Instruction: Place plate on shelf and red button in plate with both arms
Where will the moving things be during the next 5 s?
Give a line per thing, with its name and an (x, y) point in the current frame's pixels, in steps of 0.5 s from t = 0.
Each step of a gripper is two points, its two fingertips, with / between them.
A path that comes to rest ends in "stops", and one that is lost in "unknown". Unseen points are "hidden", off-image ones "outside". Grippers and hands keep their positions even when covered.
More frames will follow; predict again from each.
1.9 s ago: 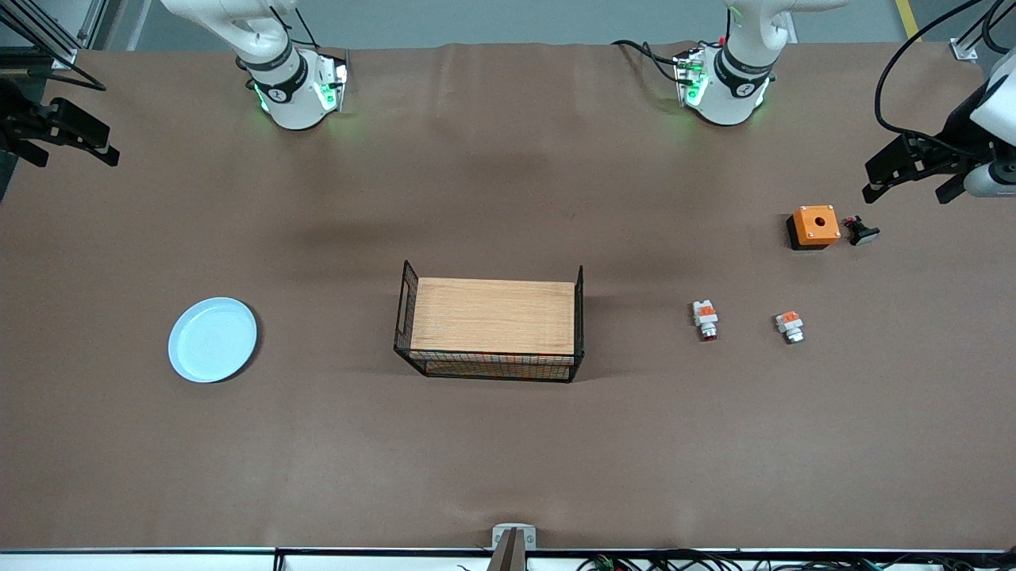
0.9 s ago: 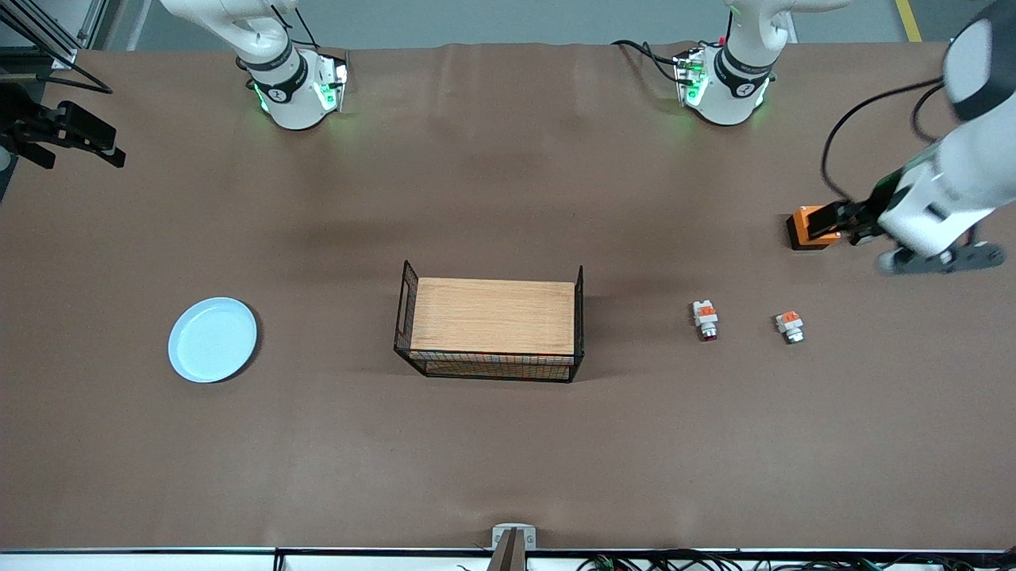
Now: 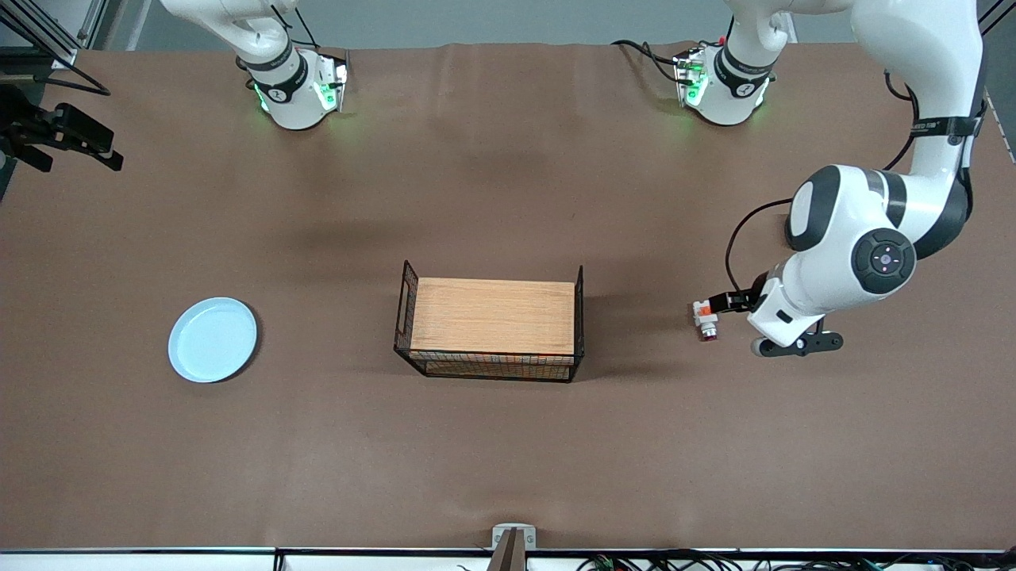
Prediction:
red push button with white and orange body: (705, 319) (705, 319) (705, 319) (705, 319) (703, 319) (704, 319) (718, 314) (732, 309) (742, 295) (744, 264) (696, 244)
robot's left gripper: (717, 308)/(765, 303) (695, 308)/(739, 305) (688, 312)/(730, 309) (683, 318)/(724, 315) (685, 317)/(725, 315) (690, 320)/(717, 318) (694, 320)/(712, 319) (709, 322)/(727, 320) (743, 290)/(765, 287) (737, 267)/(759, 259) (688, 253)/(706, 237)
robot's right gripper: (54, 166)/(119, 165) (50, 170)/(115, 169) (34, 175)/(100, 176) (37, 175)/(104, 177) (38, 174)/(104, 175) (40, 172)/(106, 173) (40, 171)/(106, 172) (54, 189)/(118, 191) (64, 253)/(120, 259) (68, 315)/(118, 319) (118, 331)/(160, 333)

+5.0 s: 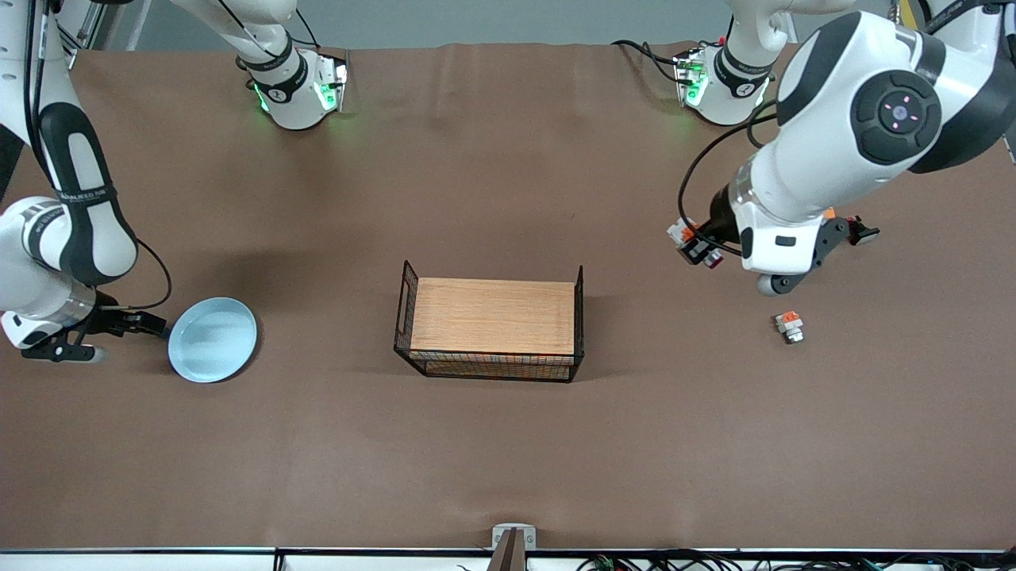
light blue plate: (213, 339) (213, 339) (213, 339) (211, 339) (207, 340) (202, 342) (195, 331) (192, 299) (233, 272) (337, 253) (415, 249)
red push button with white and orange body: (694, 243) (667, 241) (654, 238) stops
robot's left gripper: (686, 252)/(703, 236) (661, 252)/(674, 232) (648, 247)/(656, 225) (647, 252)/(654, 230) stops
robot's right gripper: (120, 332)/(161, 333) (137, 333)/(176, 333) (147, 331)/(184, 333) (158, 333)/(182, 334) (166, 335)/(176, 335) (166, 336)/(167, 336) (151, 330)/(153, 330) (138, 272)/(140, 272) (199, 225)/(200, 227) (327, 193)/(327, 195) (415, 192)/(415, 194)

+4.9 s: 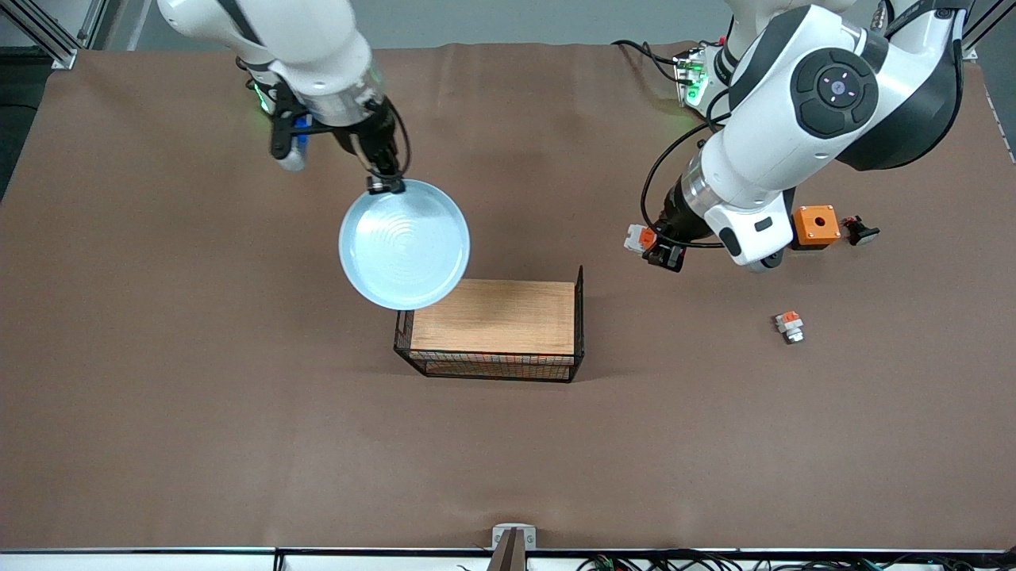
light blue plate: (403, 244) (453, 267) (481, 276) (486, 293) (490, 304) stops
red push button with white and orange body: (649, 244) (649, 244) (649, 244) (649, 244) (646, 248) (636, 253) (624, 253) (611, 254) (591, 255) (571, 254) (538, 256)
robot's left gripper: (649, 257)/(655, 234) (649, 257)/(655, 233) (648, 257)/(655, 234) (648, 257)/(655, 234) (648, 258)/(654, 235) (634, 265)/(641, 242) (623, 264)/(628, 241) (611, 265)/(614, 242) (598, 271)/(601, 248) (587, 270)/(590, 248) (535, 268)/(538, 246)
robot's right gripper: (398, 187)/(398, 189) (456, 213)/(456, 215) (487, 228)/(487, 230) (494, 248)/(494, 249) (500, 259)/(499, 260) (499, 262)/(499, 264) (498, 261)/(496, 271) (501, 247)/(494, 285) (490, 237)/(490, 283) (385, 243)/(405, 292) (242, 244)/(286, 280)

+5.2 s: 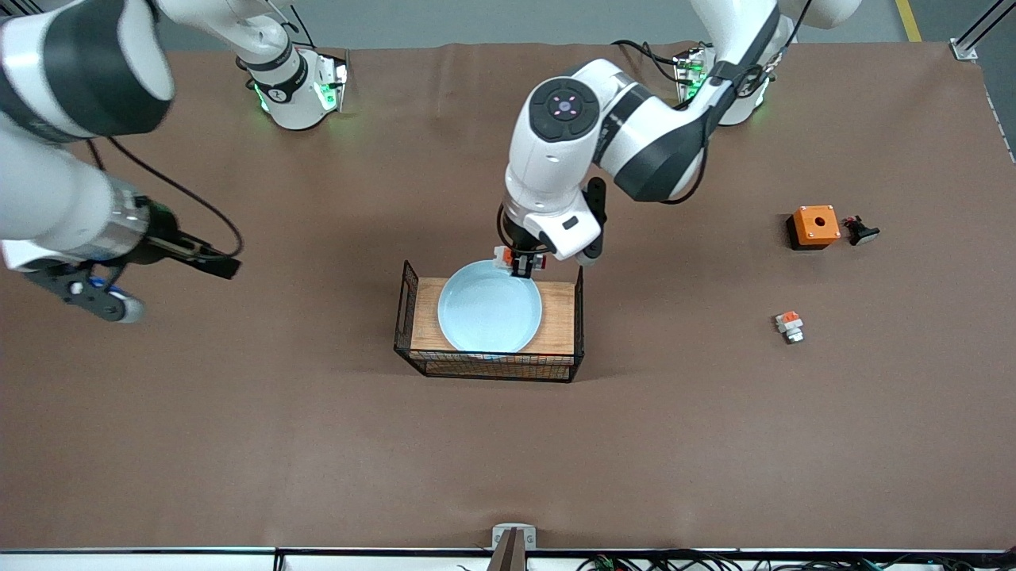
red push button with white and orange body: (518, 259) (505, 284) (495, 295) (495, 305) stops
robot's left gripper: (516, 271)/(519, 250) (504, 294)/(506, 275) (492, 306)/(495, 287) (494, 315)/(497, 296) (490, 322)/(495, 289) (496, 310)/(501, 263) (562, 267)/(574, 214) (657, 222)/(678, 171) (735, 192)/(770, 154) (794, 191)/(844, 173) (840, 192)/(894, 178)
robot's right gripper: (180, 240)/(233, 267) (92, 248)/(155, 258) (49, 249)/(114, 255) (44, 248)/(109, 254) (35, 218)/(102, 223) (20, 187)/(88, 191) (8, 170)/(77, 174) (12, 170)/(80, 172) (18, 172)/(86, 174) stops

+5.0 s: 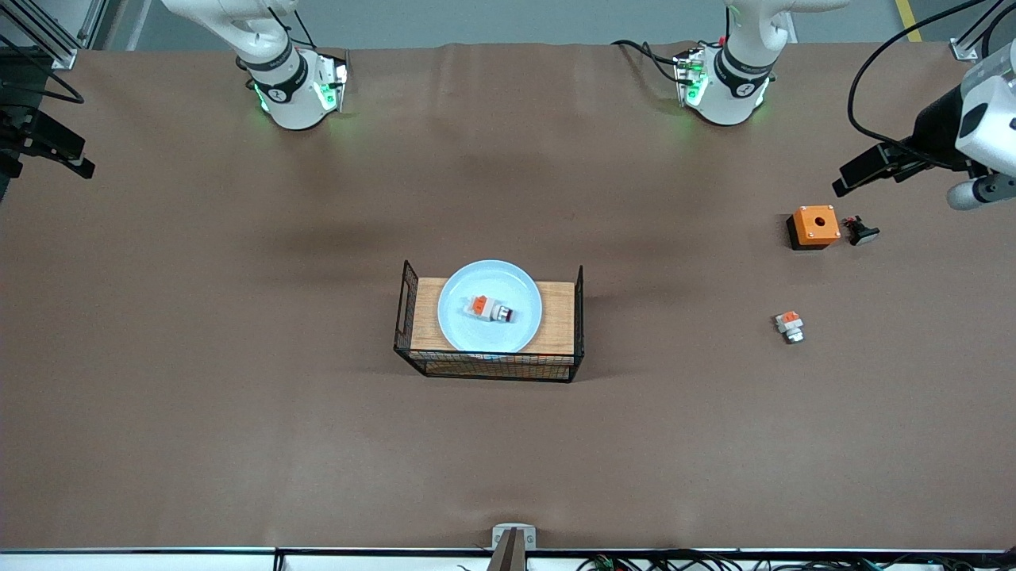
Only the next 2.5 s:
robot's left gripper: (838, 192)/(891, 178) (848, 217)/(902, 202) (884, 253)/(937, 237) (877, 257)/(935, 244) (878, 251)/(940, 241) (879, 242)/(942, 233)

